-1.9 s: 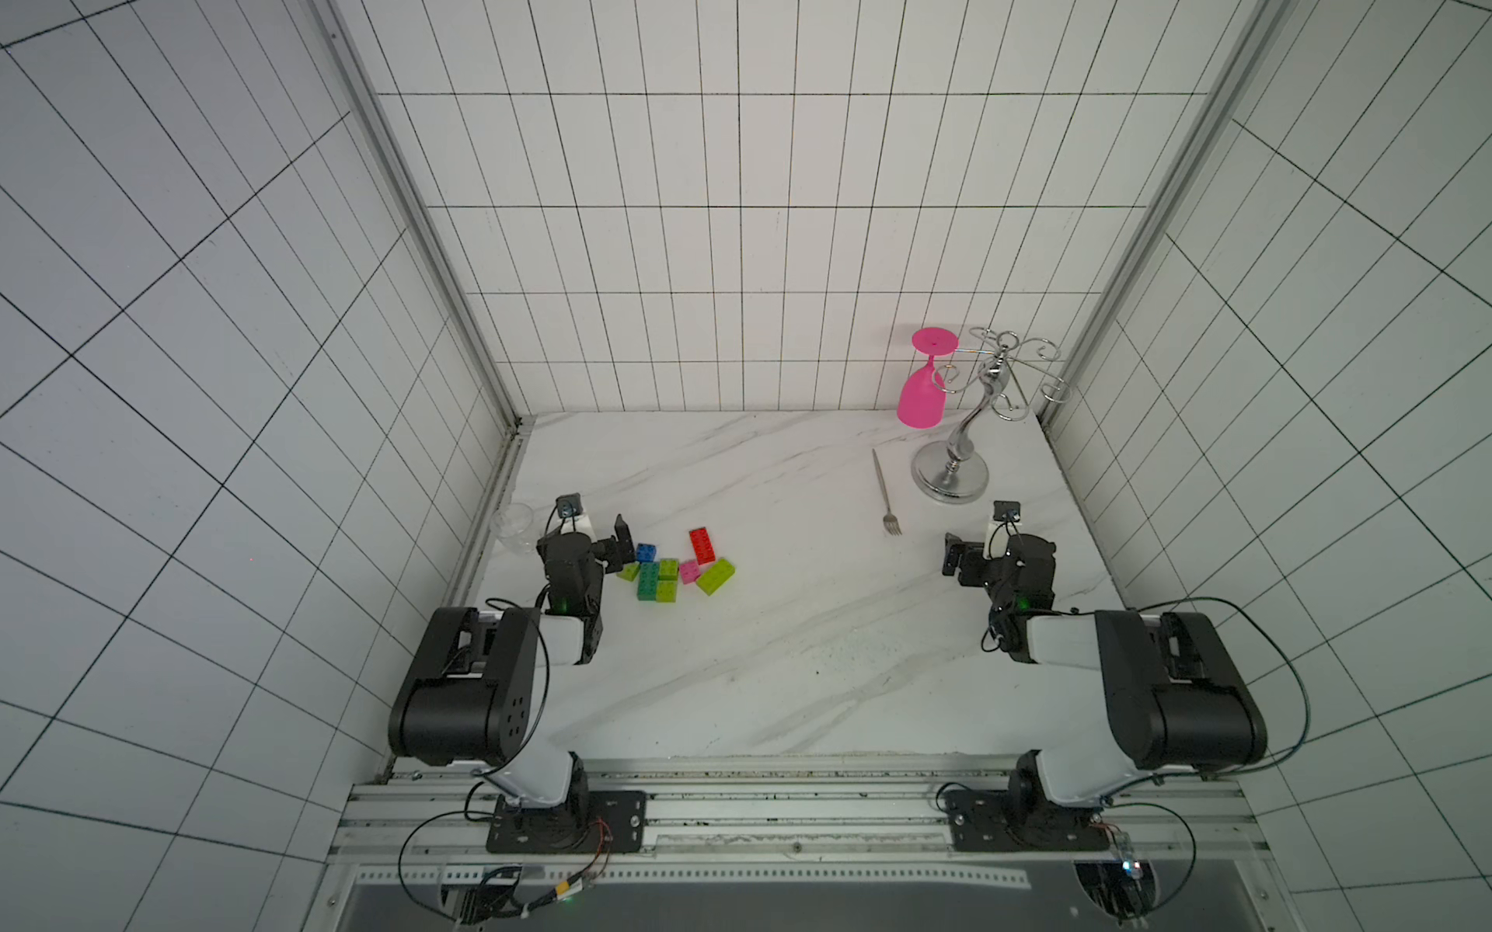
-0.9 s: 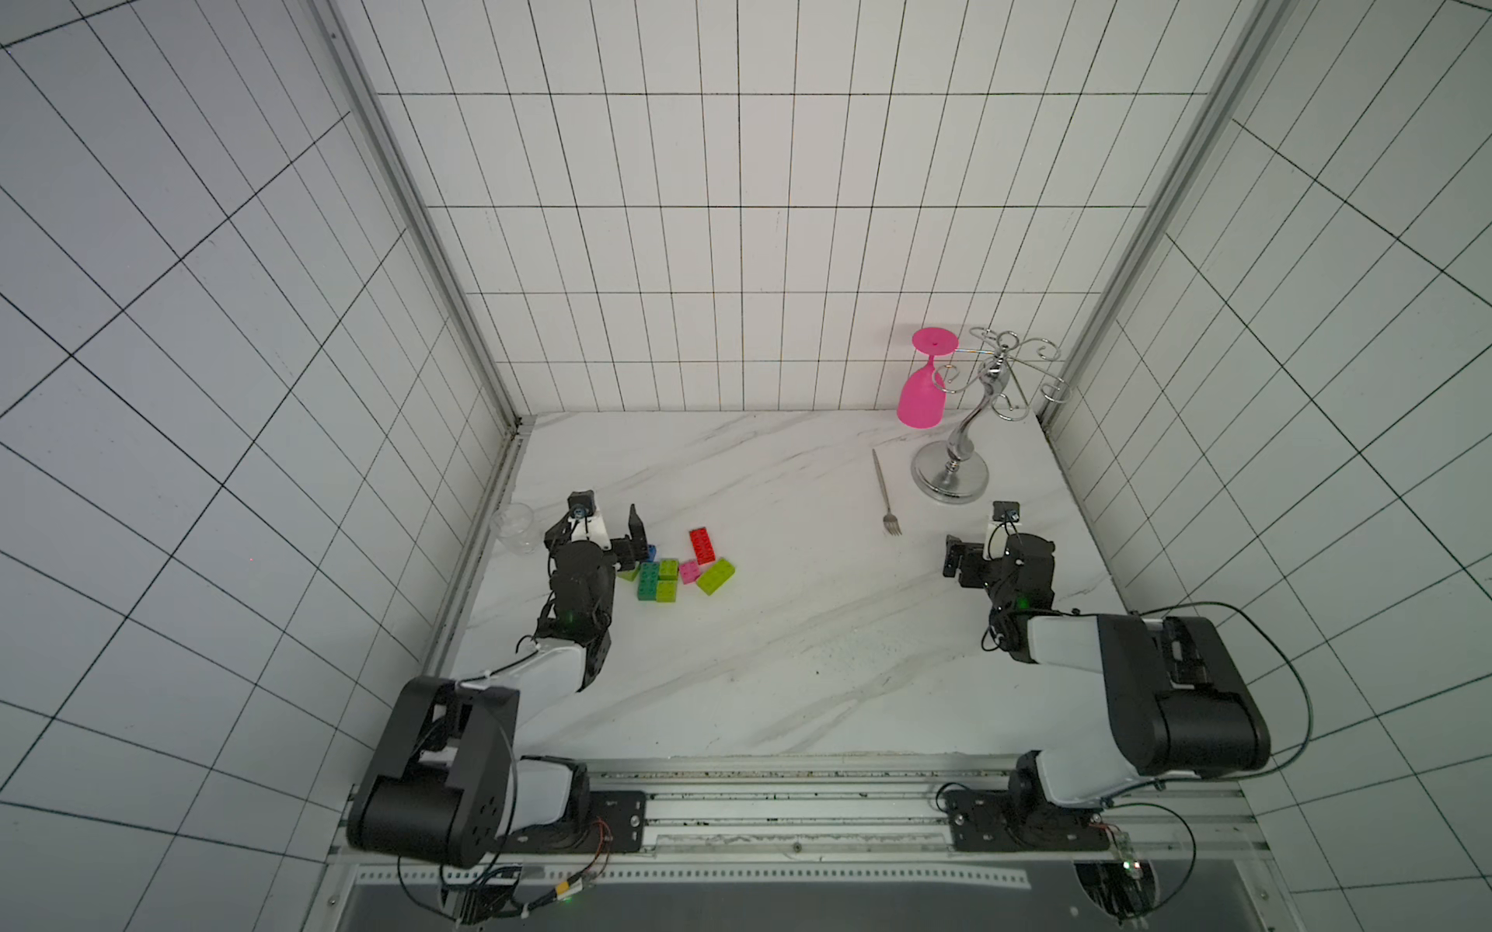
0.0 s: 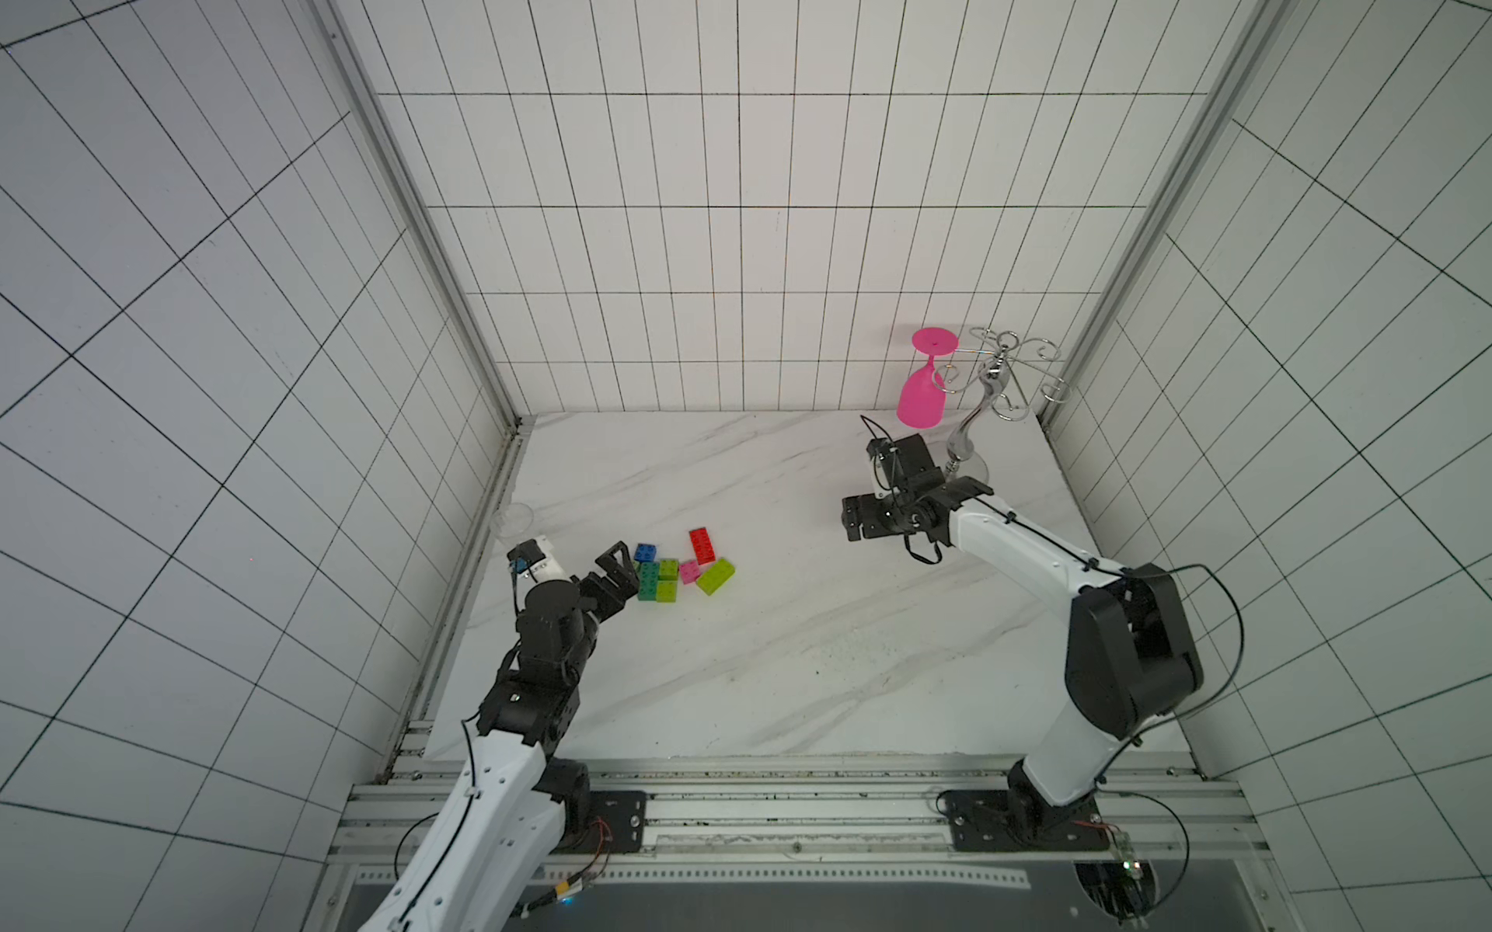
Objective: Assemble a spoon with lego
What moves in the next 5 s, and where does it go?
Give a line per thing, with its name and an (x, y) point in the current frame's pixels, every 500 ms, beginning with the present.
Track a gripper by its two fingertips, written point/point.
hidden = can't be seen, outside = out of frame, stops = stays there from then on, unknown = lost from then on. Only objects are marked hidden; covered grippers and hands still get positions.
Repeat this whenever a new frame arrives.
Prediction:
small pink brick: (690, 571) (690, 571) (690, 571) hidden hidden hidden hidden hidden (809, 599) stops
robot's left gripper: (576, 577)/(621, 546) (578, 578)/(621, 546) (574, 578)/(616, 545) (575, 578)/(616, 545) (576, 579)/(617, 545) (576, 579)/(617, 545) (580, 579)/(621, 546) (591, 587)/(632, 556) (578, 590)/(615, 563) (624, 551)/(658, 542) (628, 547)/(657, 545)
robot's right gripper: (842, 521)/(891, 513) (725, 564)/(771, 551) (697, 568)/(734, 554) (680, 575)/(702, 564) (679, 571)/(700, 560) (688, 575)/(703, 566) (800, 569)/(817, 560) (801, 603)/(821, 595) (803, 602)/(831, 592) stops

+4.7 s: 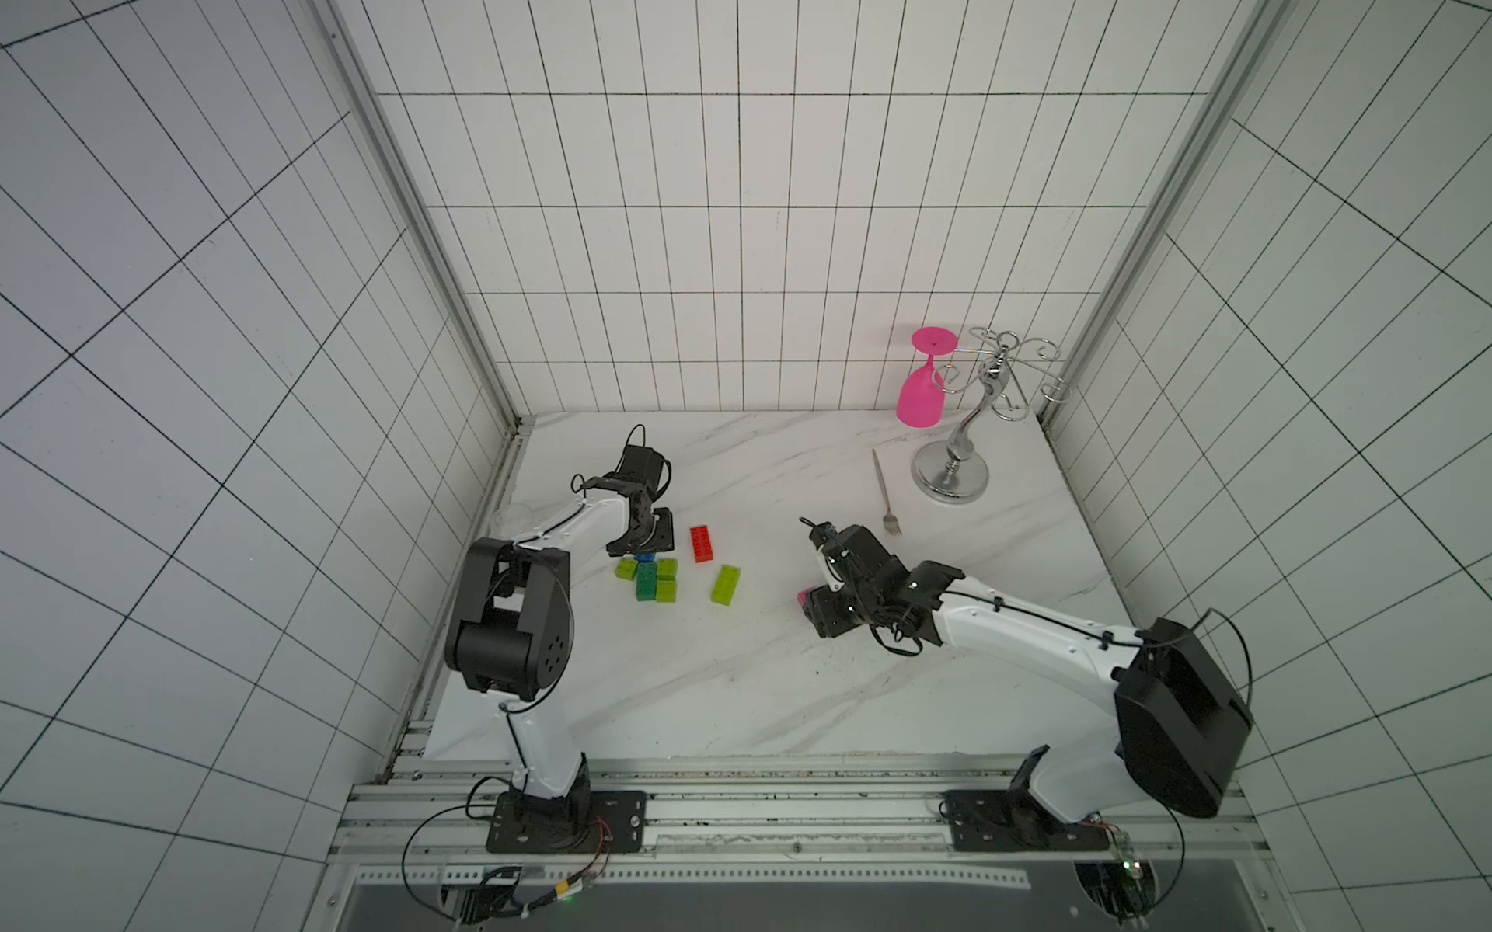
small blue brick: (646, 552) (646, 552) (648, 554) (685, 536) hidden hidden hidden hidden hidden hidden (793, 576)
robot's left gripper: (629, 545)/(664, 542) (635, 548)/(658, 547) (641, 552)/(657, 551) (715, 523)/(732, 526) (813, 561)/(826, 574) (814, 582)/(824, 596) (814, 585)/(823, 599) (808, 580)/(818, 593) (806, 580)/(817, 593) (797, 570)/(812, 583) (784, 557)/(812, 577)
robot's right gripper: (806, 611)/(836, 597) (805, 612)/(834, 599) (804, 614)/(834, 600) (838, 591)/(872, 581) (937, 581)/(980, 585) (932, 591)/(981, 594) stops

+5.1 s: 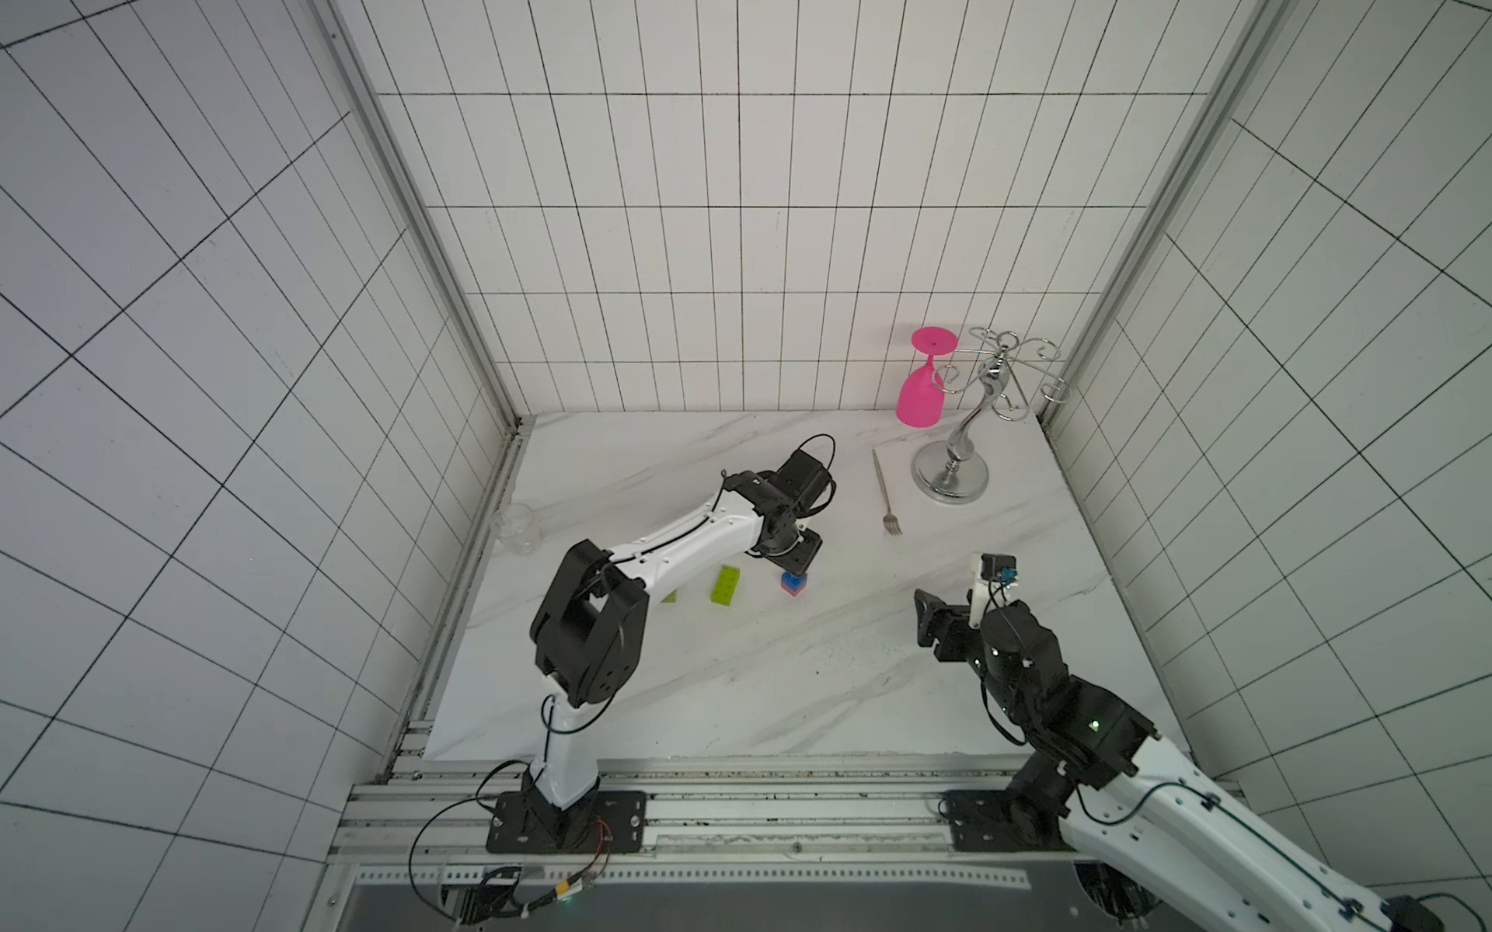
small lime brick: hidden (667, 569) (667, 569) (667, 569) hidden hidden hidden hidden (795, 569) stops
robot's left gripper: (774, 544)/(804, 561) (656, 547)/(688, 549) (661, 552)/(688, 553) (658, 564)/(683, 565) (666, 569)/(682, 570) (773, 548)/(790, 556) (790, 562)/(804, 572) (792, 567)/(806, 577) (796, 566)/(809, 576) (796, 566)/(809, 577) (777, 556)/(815, 582)
robot's right gripper: (917, 594)/(968, 595) (893, 613)/(942, 609) (880, 618)/(928, 612) stops

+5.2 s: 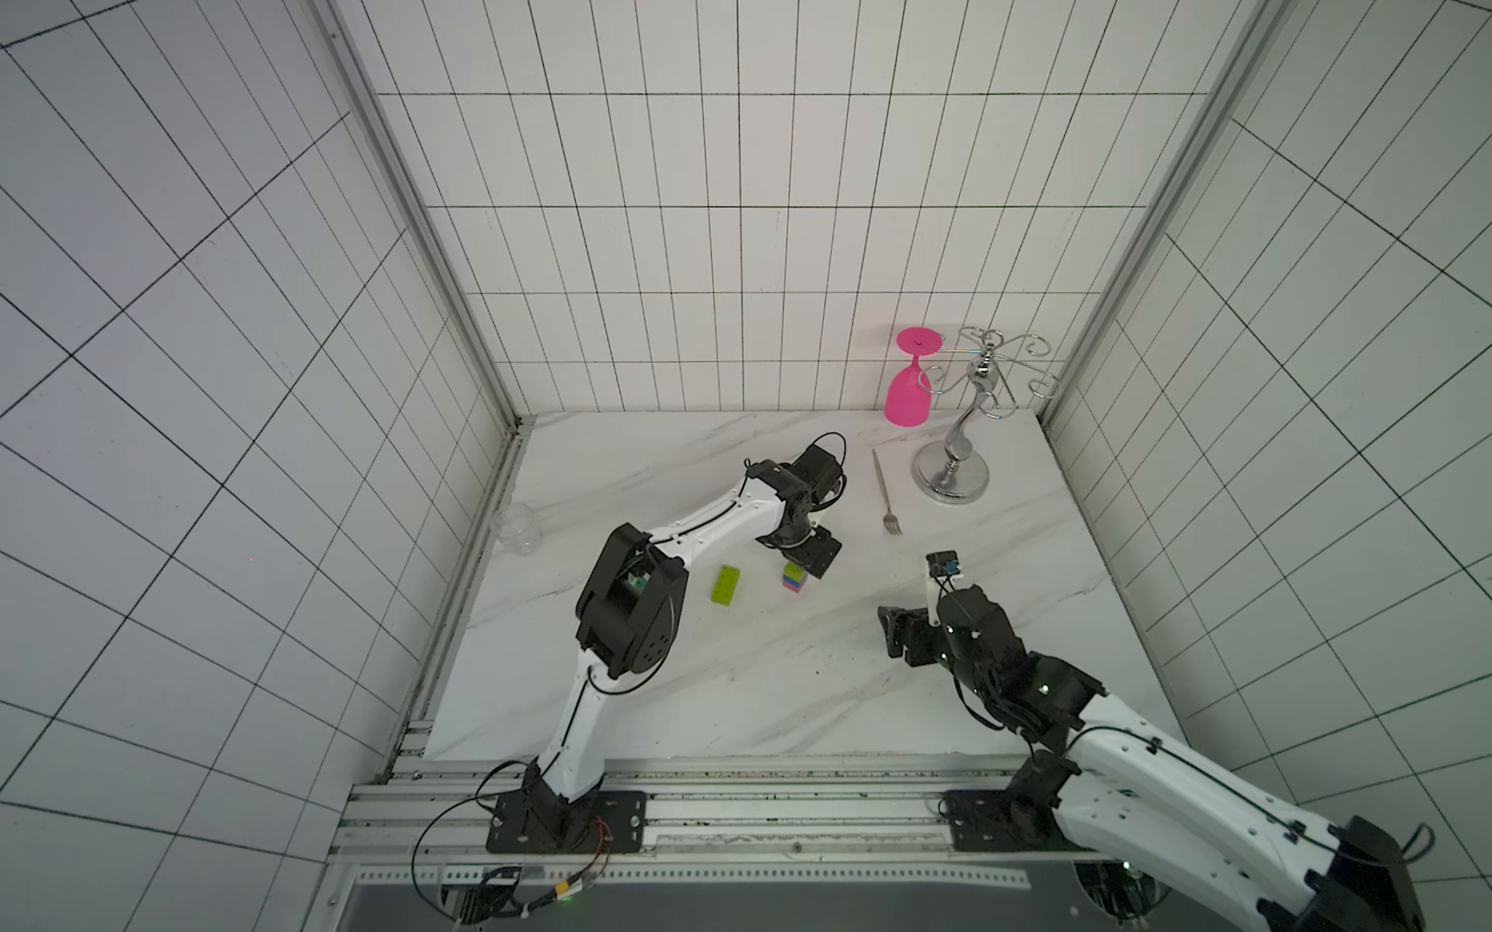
long lime brick: (725, 585) (725, 585) (725, 585) hidden hidden hidden hidden hidden hidden hidden (798, 562)
robot's left gripper: (781, 541)/(824, 569) (752, 532)/(801, 554) (578, 554)/(644, 552) (537, 574)/(605, 569) (546, 577)/(612, 576) (553, 577)/(618, 578) (554, 577)/(618, 579) (554, 577)/(619, 579) (559, 578)/(624, 581) (663, 576)/(710, 582) (748, 592)/(789, 628)
robot's right gripper: (881, 611)/(929, 604) (876, 615)/(924, 606) (782, 592)/(821, 585) (711, 594)/(750, 590) (708, 586)/(744, 582) (716, 583)/(743, 579) (731, 576)/(749, 573) (731, 554)/(749, 545) (801, 559)/(814, 545) (794, 559)/(806, 545) (794, 568)/(805, 555)

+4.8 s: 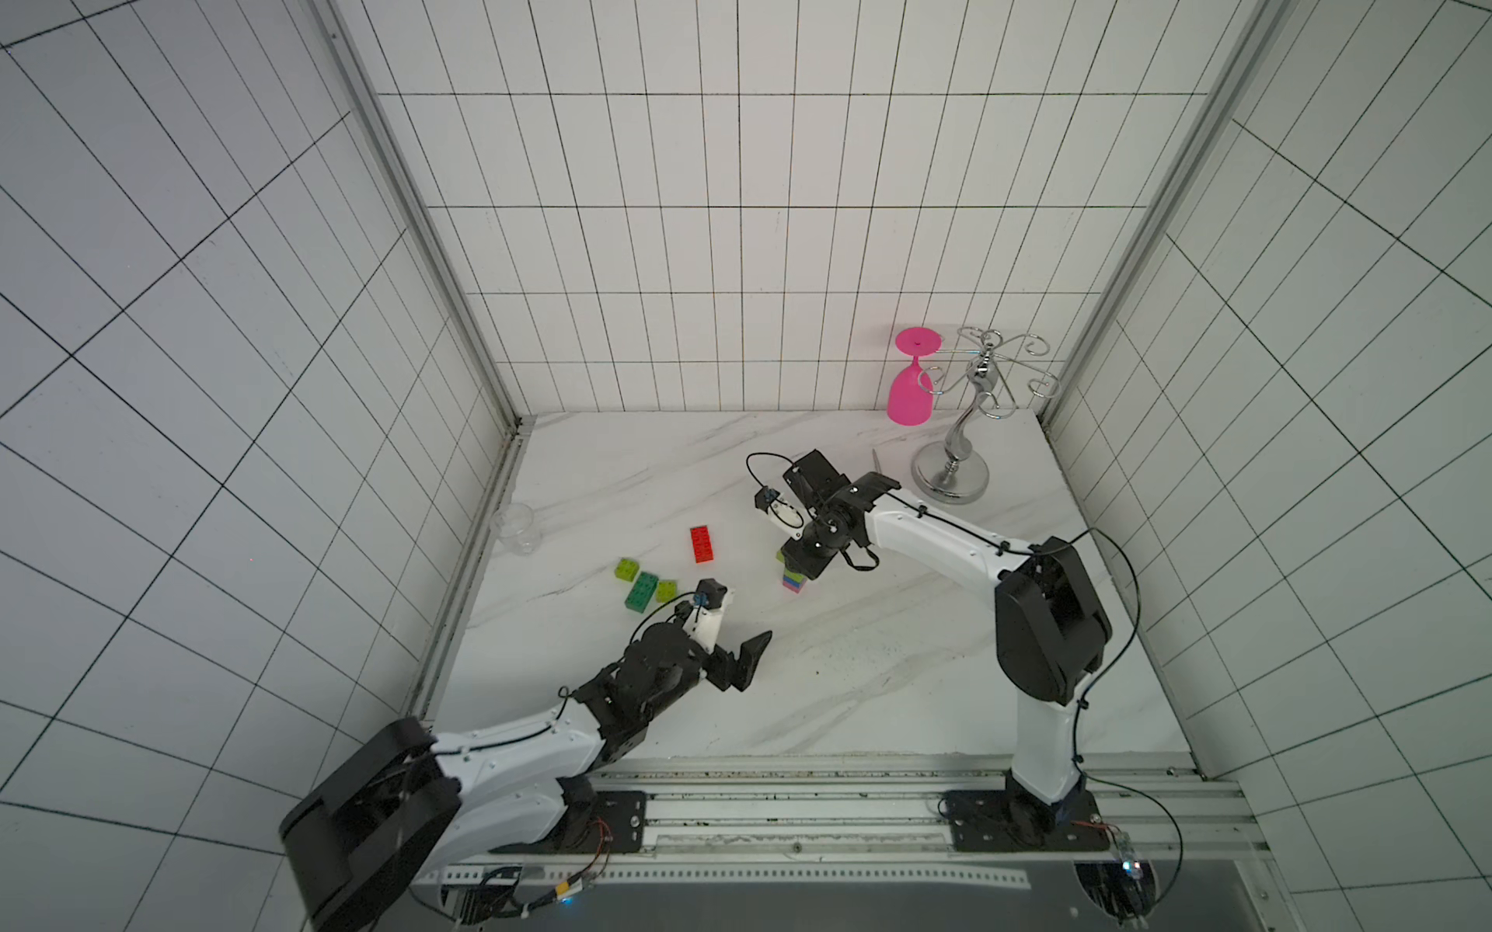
robot's left gripper: (722, 603)/(768, 633) (774, 576)/(811, 612) stops
robot's right gripper: (791, 566)/(802, 553) (795, 567)/(806, 554) (794, 569)/(805, 556) (794, 565)/(804, 553) (801, 565)/(811, 551) (802, 567)/(812, 554) (797, 569)/(806, 555) (797, 571)/(807, 557) (798, 572)/(808, 558) (797, 570)/(807, 556) (808, 601)/(823, 580)

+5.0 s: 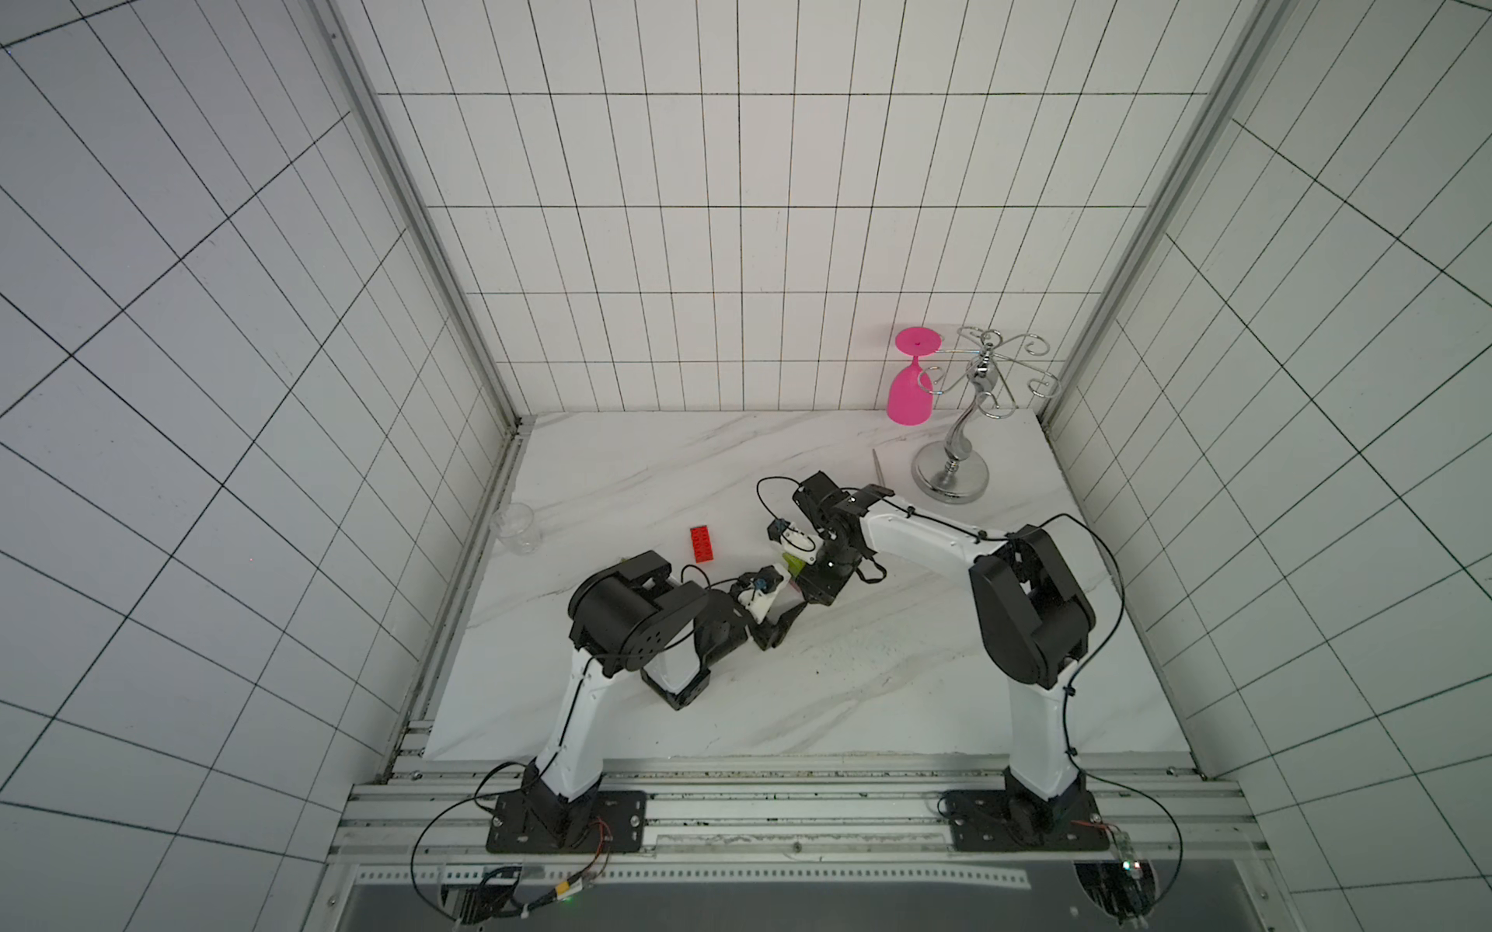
long lime brick: (800, 564) (802, 562) (804, 562) (789, 563) (767, 566) (724, 571) (687, 575) (675, 578) (730, 578) (786, 576) (801, 577)
long red brick: (702, 545) (702, 545) (702, 545) (702, 545) (702, 545) hidden hidden hidden (832, 489) (849, 543) (830, 580)
robot's left gripper: (778, 574)/(805, 603) (778, 572)/(804, 600) (790, 563)/(812, 585) (800, 572)/(811, 584) (775, 571)/(787, 585) (665, 562)/(684, 571) (656, 583)/(675, 590) (661, 585)/(680, 593) (705, 594)/(721, 604) (783, 583)/(795, 596) (792, 582)/(803, 595)
robot's right gripper: (808, 601)/(823, 580) (818, 561)/(845, 535) (821, 558)/(850, 535) (815, 561)/(843, 539) (821, 549)/(852, 531) (749, 541)/(778, 524) (692, 555)/(721, 538) (694, 547)/(711, 538) (781, 519)/(798, 512) (857, 560)/(876, 554) (822, 603)/(838, 592)

